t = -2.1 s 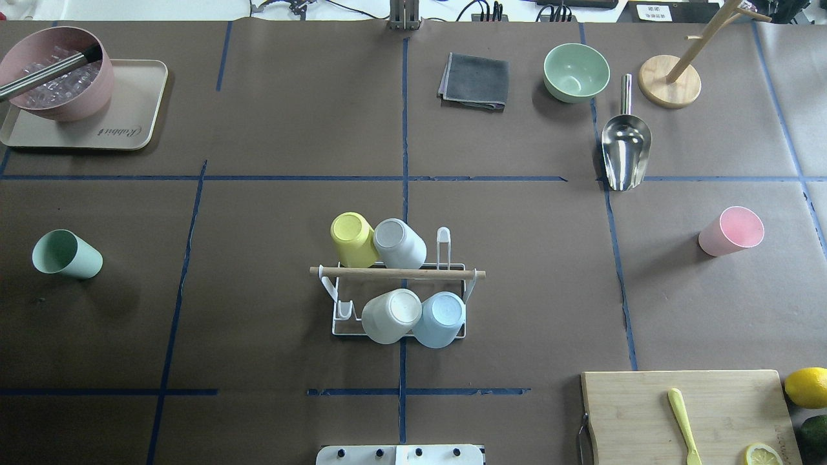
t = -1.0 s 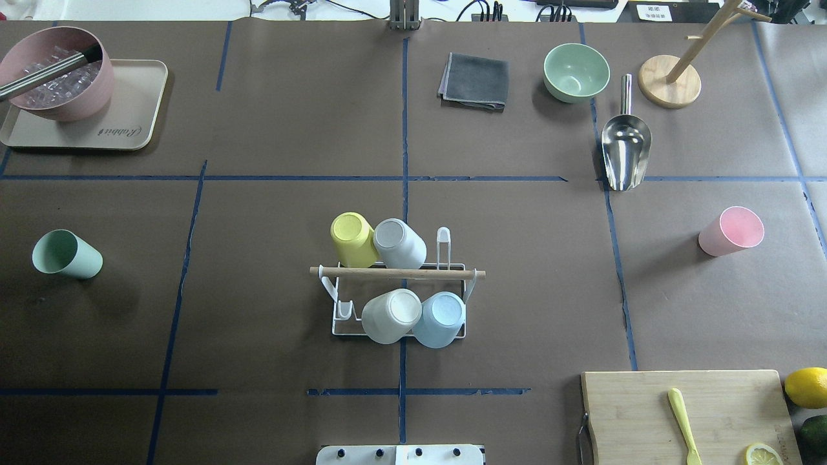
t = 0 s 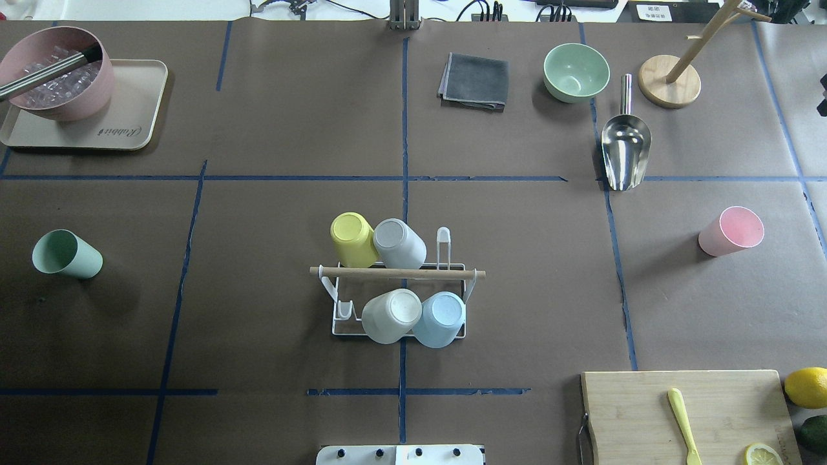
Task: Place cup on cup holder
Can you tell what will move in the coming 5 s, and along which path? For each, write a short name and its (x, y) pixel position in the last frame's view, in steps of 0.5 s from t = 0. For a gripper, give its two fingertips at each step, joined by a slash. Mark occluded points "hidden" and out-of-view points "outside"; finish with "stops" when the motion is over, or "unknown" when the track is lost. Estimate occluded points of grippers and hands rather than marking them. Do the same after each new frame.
pink cup: (731, 231) (731, 231) (731, 231) (731, 231) (731, 231) (733, 234) (735, 235) (735, 235) (740, 226) (746, 206) (737, 171)
robot's left gripper: outside outside outside/(30, 175) (34, 180)/(81, 194) (45, 201)/(92, 214) (48, 213)/(93, 225) (51, 222)/(95, 234) (58, 234)/(101, 247) (58, 243)/(101, 256) (53, 252)/(97, 264) (54, 260)/(99, 271)
robot's right gripper: (823, 115)/outside (762, 114)/(815, 122) (716, 130)/(766, 139) (686, 178)/(735, 184) (687, 212)/(736, 214) (699, 234)/(746, 232) (704, 247)/(750, 243) (704, 248)/(748, 245) (713, 247)/(747, 244) (716, 221)/(749, 218) (708, 181)/(740, 174)

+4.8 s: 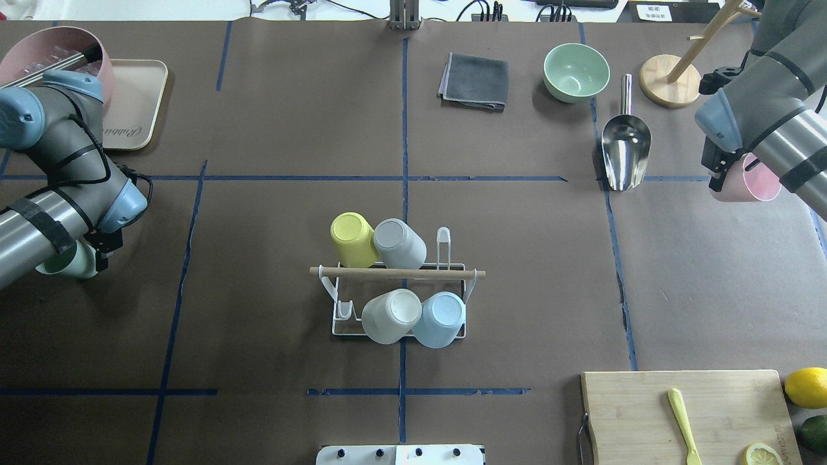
green cup: (67, 254) (64, 261) (61, 255) (65, 222) (102, 188) (155, 164) (175, 143) (179, 126) (235, 155) (284, 224) (293, 266)
pink cup: (747, 178) (718, 157) (680, 143) (650, 128) (623, 107) (595, 82) (564, 63) (523, 57) (470, 82) (417, 146) (416, 186)
wooden mug tree: (693, 54) (693, 54) (693, 54) (692, 54) (683, 52) (673, 49) stops
robot's left gripper: (54, 258)/(99, 269) (54, 265)/(93, 276) (56, 263)/(87, 272) (59, 221)/(87, 232) (97, 180)/(118, 197) (168, 156)/(181, 180) (175, 134)/(187, 166) (185, 112)/(203, 145) (249, 136)/(268, 170) (302, 200)/(321, 239) (308, 242)/(325, 287)
robot's right gripper: (714, 193)/(747, 188) (686, 166)/(715, 158) (651, 151)/(678, 141) (625, 138)/(648, 125) (598, 119)/(617, 102) (571, 92)/(588, 72) (537, 69)/(557, 49) (498, 67)/(518, 42) (446, 94)/(465, 64) (392, 158)/(409, 126) (396, 210)/(408, 175)

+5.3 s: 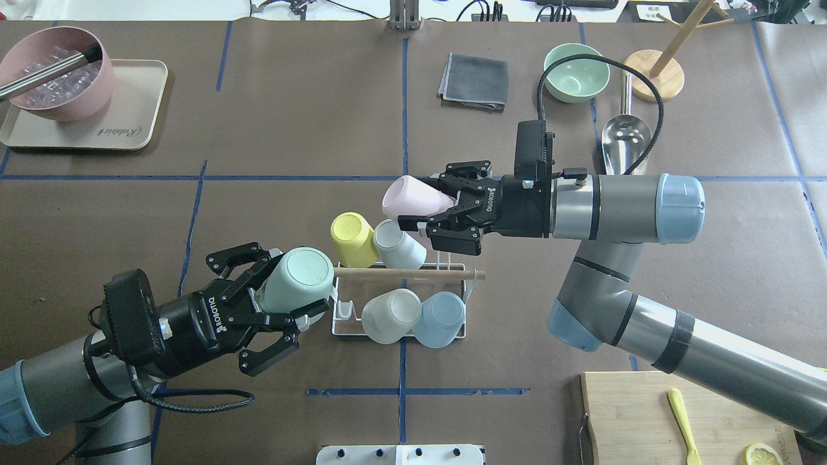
green cup: (296, 285) (323, 285) (331, 283) (339, 290) (341, 291) (340, 294) (339, 298) (343, 322) stops
pink cup: (417, 205) (420, 207) (421, 199) (421, 209) (427, 221) (436, 230) (441, 241) (447, 249) stops
robot's left gripper: (311, 254)/(330, 300) (336, 256)/(356, 298) (340, 256)/(361, 296) (349, 262)/(369, 302) (350, 264)/(370, 303) (349, 267)/(368, 305) (342, 264)/(365, 312) (335, 260)/(362, 315) (322, 237)/(351, 298) (286, 204)/(321, 266) (282, 191)/(315, 243)
robot's right gripper: (398, 220)/(409, 186) (402, 223)/(413, 191) (400, 211)/(413, 182) (401, 223)/(412, 193) (409, 236)/(419, 206) (417, 243)/(425, 212) (418, 240)/(430, 204) (420, 241)/(433, 200) (431, 184)/(448, 147) (438, 119)/(465, 90) (466, 100)/(502, 81)

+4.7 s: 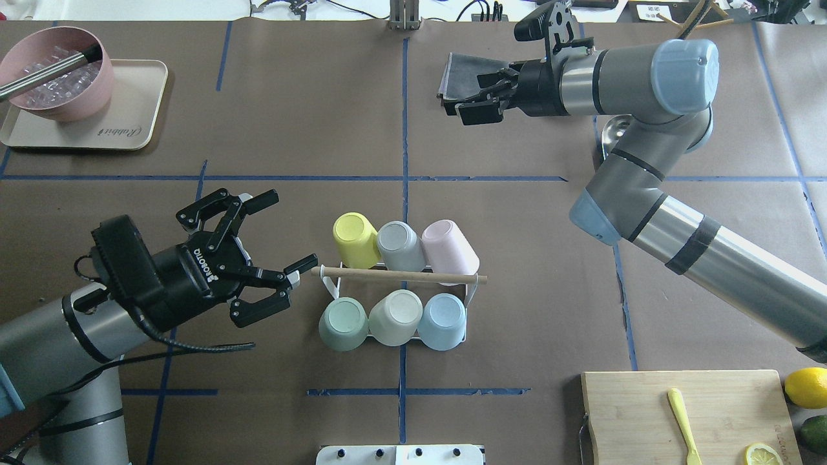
robot's left gripper: (282, 197)/(318, 256) (277, 193)/(307, 244) (220, 190)/(248, 231) (160, 208)/(197, 239) (98, 191)/(141, 217) outside/(38, 170) outside outside outside outside outside
robot's right gripper: (446, 108)/(477, 83) (483, 100)/(522, 84) (530, 115)/(574, 103) (563, 121)/(608, 107) (624, 116)/(669, 102) (736, 126)/(784, 125) outside outside outside outside outside

